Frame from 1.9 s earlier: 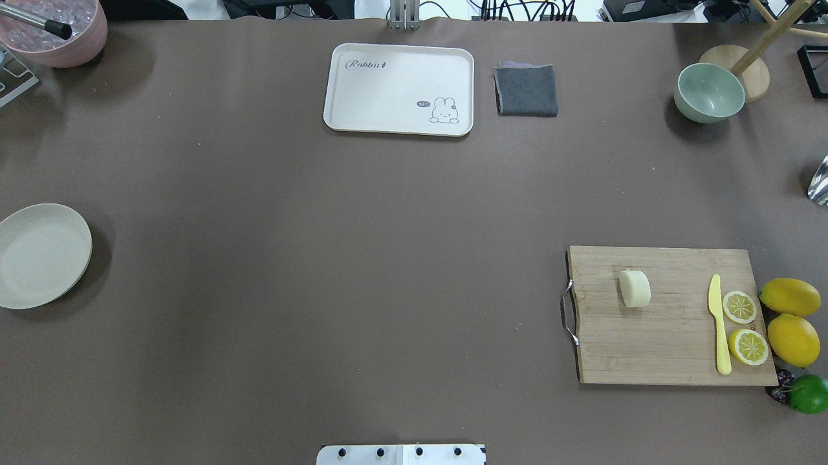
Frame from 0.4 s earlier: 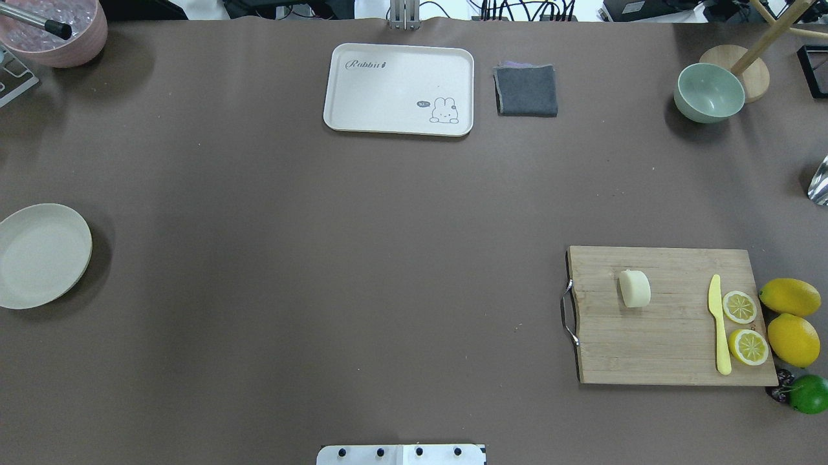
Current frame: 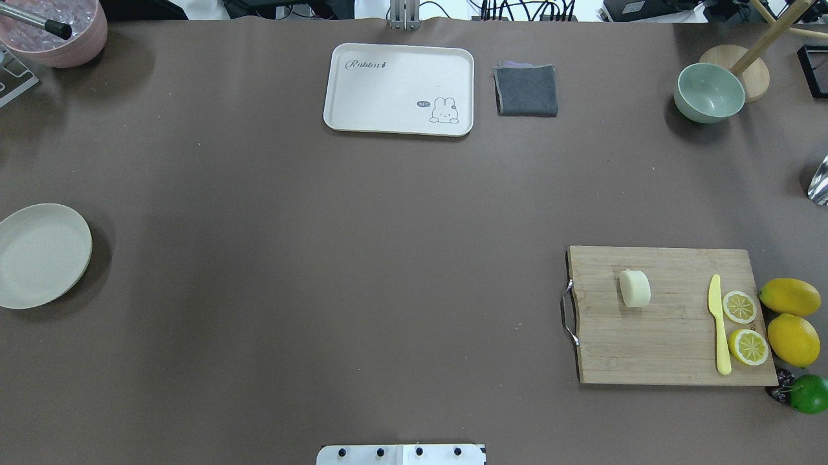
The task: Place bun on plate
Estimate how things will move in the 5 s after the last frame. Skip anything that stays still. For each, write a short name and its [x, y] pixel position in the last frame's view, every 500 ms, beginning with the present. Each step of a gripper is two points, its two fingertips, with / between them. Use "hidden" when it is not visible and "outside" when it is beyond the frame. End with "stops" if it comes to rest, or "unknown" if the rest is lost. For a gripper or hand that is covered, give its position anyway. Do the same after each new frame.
round cream plate: [36, 256] [36, 256] [36, 256] [36, 256] [36, 256] [38, 253] [41, 250] [57, 242] [126, 191] [241, 142] [334, 178]
robot's left gripper: outside outside outside outside outside/[13, 208] outside/[20, 225] [12, 221]/[22, 227] [29, 214]/[30, 215] [82, 162]/[83, 163] [198, 127]/[200, 127] [293, 168]/[295, 168]

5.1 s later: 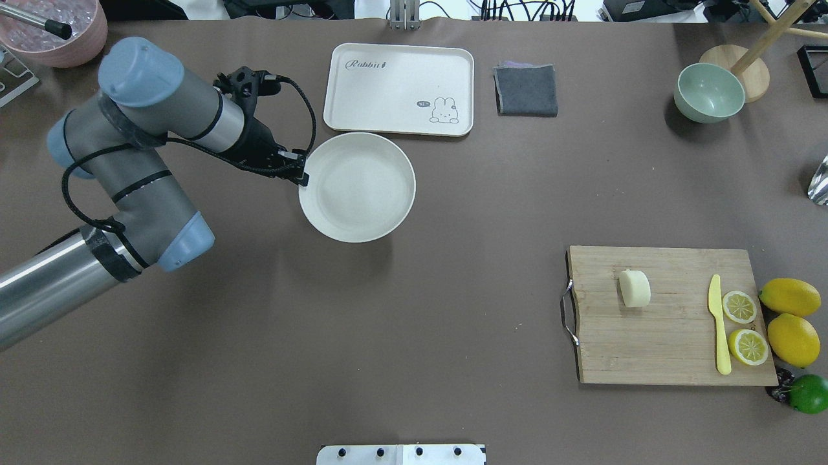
round cream plate: [357, 187] [383, 218] [391, 231] [396, 241] [400, 248] stops
robot's left gripper: [308, 181]/[310, 181] [343, 224]/[345, 224] [335, 230]/[356, 233] [274, 165]/[315, 166] [142, 72]/[181, 74] [79, 40]/[119, 45] [60, 36]/[101, 41] [43, 29]/[85, 34] [28, 33]/[70, 39] [23, 36]/[66, 42] [15, 45]/[58, 52]
robot's right gripper: outside outside outside [818, 50]/outside [777, 65]/outside [686, 135]/[737, 132] [636, 209]/[686, 206] [613, 254]/[661, 248] [610, 276]/[658, 268] [616, 289]/[662, 280] [626, 290]/[642, 287]

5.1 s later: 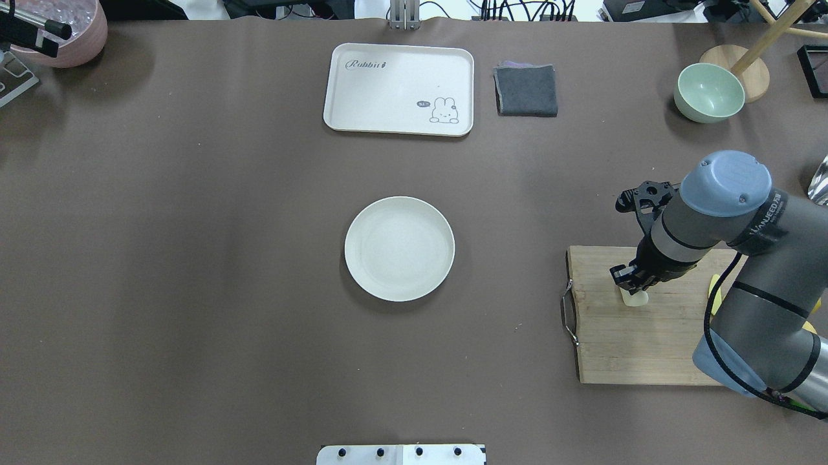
white bun: [634, 288] [626, 260] [553, 226] [475, 200] [422, 214] [406, 234] [395, 251] stops
robot's left gripper: [15, 45]/[57, 52] [15, 45]/[59, 52] [22, 46]/[66, 54] [38, 56]/[80, 65] [41, 56]/[84, 64] [40, 58]/[83, 66] [39, 59]/[82, 68] [39, 57]/[81, 66] [19, 48]/[63, 54] outside/[13, 4] outside
robot's right gripper: [629, 289]/[638, 287] [621, 264]/[626, 263] [556, 218]/[561, 217] [471, 198]/[475, 197] [420, 212]/[424, 210] [396, 238]/[400, 236] [379, 252]/[410, 238] [378, 247]/[421, 227] [434, 177]/[477, 163] [577, 89]/[621, 77] [744, 50]/[792, 44]

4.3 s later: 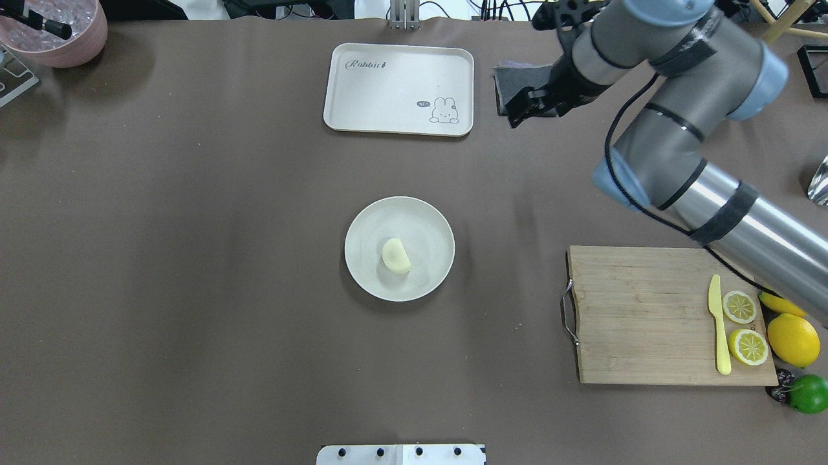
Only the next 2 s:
robot's left gripper: outside/[41, 26] outside outside outside outside
robot's right gripper: [509, 124]/[553, 112] [683, 52]/[728, 44] [805, 60]/outside outside outside

